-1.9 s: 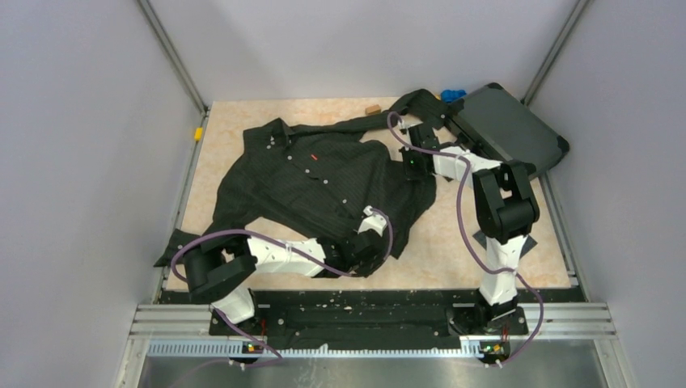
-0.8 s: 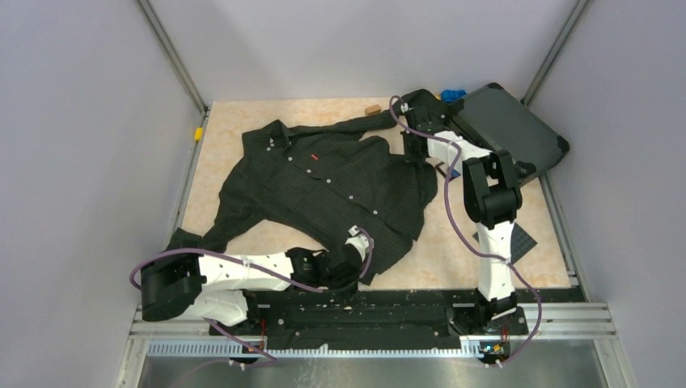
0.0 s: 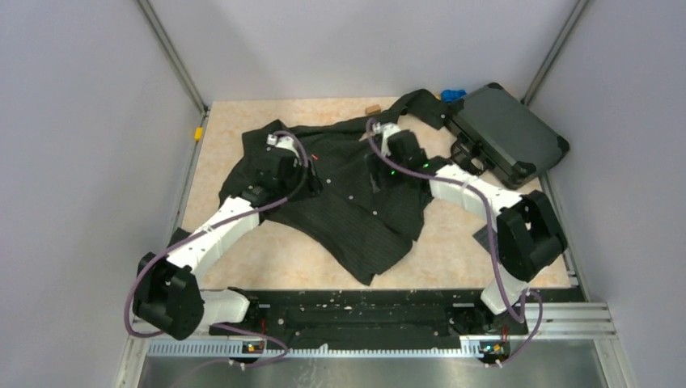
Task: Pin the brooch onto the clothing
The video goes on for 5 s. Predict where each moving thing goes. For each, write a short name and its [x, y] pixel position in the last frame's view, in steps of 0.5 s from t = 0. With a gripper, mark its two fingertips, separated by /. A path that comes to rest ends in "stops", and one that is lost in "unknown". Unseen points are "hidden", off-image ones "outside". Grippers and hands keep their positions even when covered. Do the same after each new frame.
dark button-up shirt: [328, 189] [328, 189] [331, 193] [337, 203] [337, 203] [337, 203] [337, 202] [335, 197] stops
robot's left gripper: [303, 190]/[322, 186] [267, 188]/[282, 178] [266, 207]/[280, 195] [269, 214]/[282, 202] [280, 165]/[295, 154] [294, 143]/[306, 134] [299, 136]/[299, 136] [288, 129]/[288, 129] [276, 133]/[285, 123] [257, 126]/[273, 114] [261, 156]/[280, 149]
robot's right gripper: [371, 182]/[389, 176] [361, 228]/[377, 220] [363, 242]/[379, 235] [374, 255]/[394, 248] [370, 157]/[390, 157] [369, 140]/[387, 142] [372, 132]/[376, 133] [366, 109]/[368, 109] [358, 116]/[374, 120] [371, 115]/[392, 114] [423, 159]/[441, 157]

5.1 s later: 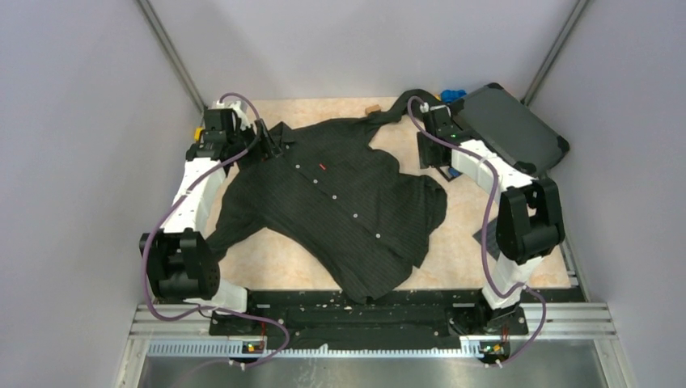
robot's left gripper: [261, 158]/[280, 151] [248, 150]/[270, 144] stops
robot's right gripper: [429, 163]/[446, 161] [445, 175]/[455, 172] [447, 167]/[456, 165] [447, 170]/[454, 168] [450, 168]/[454, 167] [453, 168]/[455, 167] [455, 166]/[455, 166] [451, 159]/[451, 159] [447, 169]/[457, 167] [445, 164]/[464, 166] [450, 172]/[470, 179]

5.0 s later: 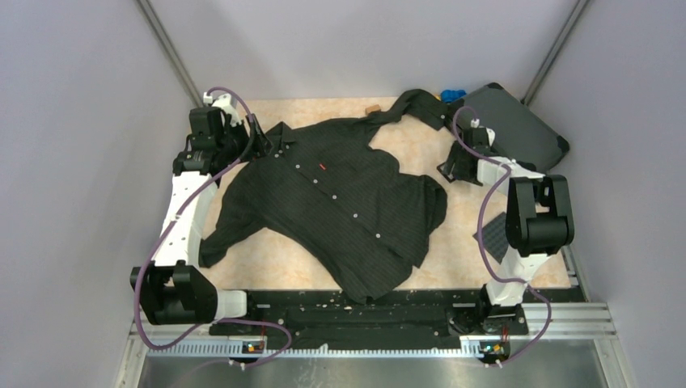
small round brooch: hidden hidden hidden hidden [355, 193] [334, 195] [334, 195] [333, 195] hidden hidden [328, 179]
robot's left gripper: [250, 150]/[271, 144] [250, 150]/[271, 145] [250, 150]/[271, 145] [257, 150]/[278, 145] [297, 157]/[314, 154] [324, 176]/[334, 174] [337, 186]/[339, 185] [337, 185]/[337, 185] [329, 182]/[329, 182] stops
robot's right gripper: [450, 172]/[470, 179] [453, 170]/[468, 176] [455, 173]/[465, 177] [454, 161]/[465, 164] [357, 187]/[367, 180] [334, 198]/[341, 187] [335, 197]/[342, 185] [337, 199]/[350, 178] [328, 196]/[340, 176] [328, 191]/[333, 183] [329, 185]/[332, 181]

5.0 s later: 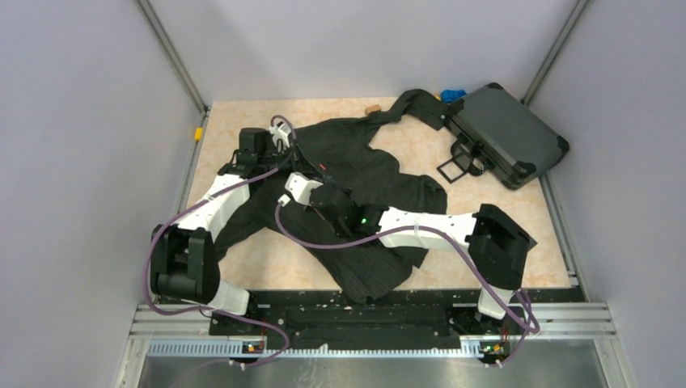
small round brooch: [328, 179] hidden [354, 166] [351, 187] [352, 190] stops
robot's left gripper: [327, 178]/[327, 178] [305, 174]/[316, 166] [332, 177]/[341, 185] [340, 183]/[345, 192] [347, 191]/[348, 195] stops
robot's right gripper: [329, 187]/[331, 182] [349, 171]/[349, 171] [357, 164]/[357, 164] [353, 186]/[353, 186] [353, 190]/[353, 190] [353, 193]/[353, 186] [354, 191]/[354, 185] [351, 189]/[351, 186] [351, 190]/[351, 190] stops

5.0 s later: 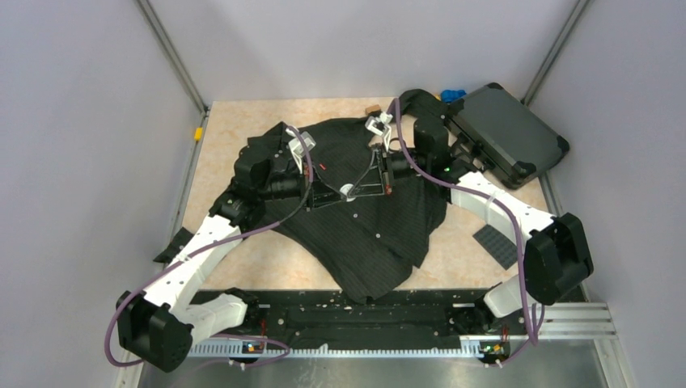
small round brooch: [347, 192] [346, 189] [328, 170] [269, 183] [255, 196] [252, 195] [254, 196] [259, 202] [263, 203] [268, 200] [270, 198]
robot's left gripper: [347, 197]/[347, 197] [349, 196]/[349, 196] [326, 173]/[326, 173] [271, 187]/[271, 187] [256, 198]/[256, 198] [254, 197]/[254, 197] [255, 198]/[255, 198] [262, 206]/[262, 206] [266, 203]/[266, 203] [269, 202]/[269, 202] [272, 198]/[272, 198]
robot's right gripper: [348, 194]/[348, 194] [352, 198]/[354, 187] [365, 173]/[377, 157] [309, 183]/[323, 174] [283, 192]/[294, 183] [278, 199]/[286, 190] [280, 194]/[282, 192] [280, 197]/[284, 194] [283, 197]/[283, 197] stops

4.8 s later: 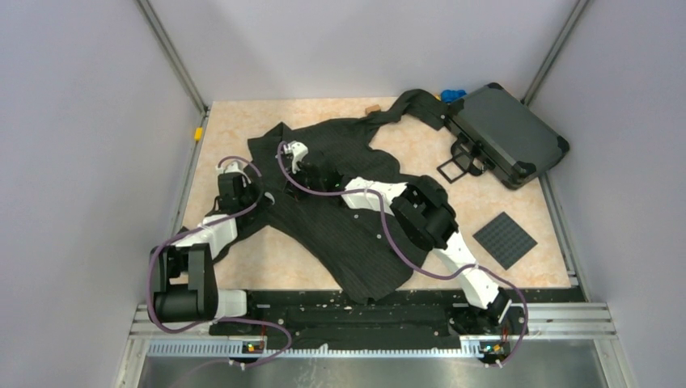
small round brooch: [269, 198] [272, 197] [274, 196] [274, 196] [274, 195] [276, 195] [281, 195] [290, 196] [296, 197] stops
robot's left gripper: [270, 200]/[270, 200] [273, 198]/[273, 198] [276, 198]/[276, 198] [277, 199]/[277, 199] [279, 198]/[279, 198] [281, 198]/[281, 198] [282, 199]/[282, 199] [293, 199]/[293, 199] [297, 200]/[297, 200] stops
robot's right gripper: [284, 191]/[284, 191] [282, 193]/[282, 193] [281, 195]/[281, 195] [281, 198]/[281, 198] [282, 200]/[282, 200] [283, 204]/[283, 204] [304, 194]/[310, 190] [305, 195]/[311, 187] [304, 199]/[308, 191] stops

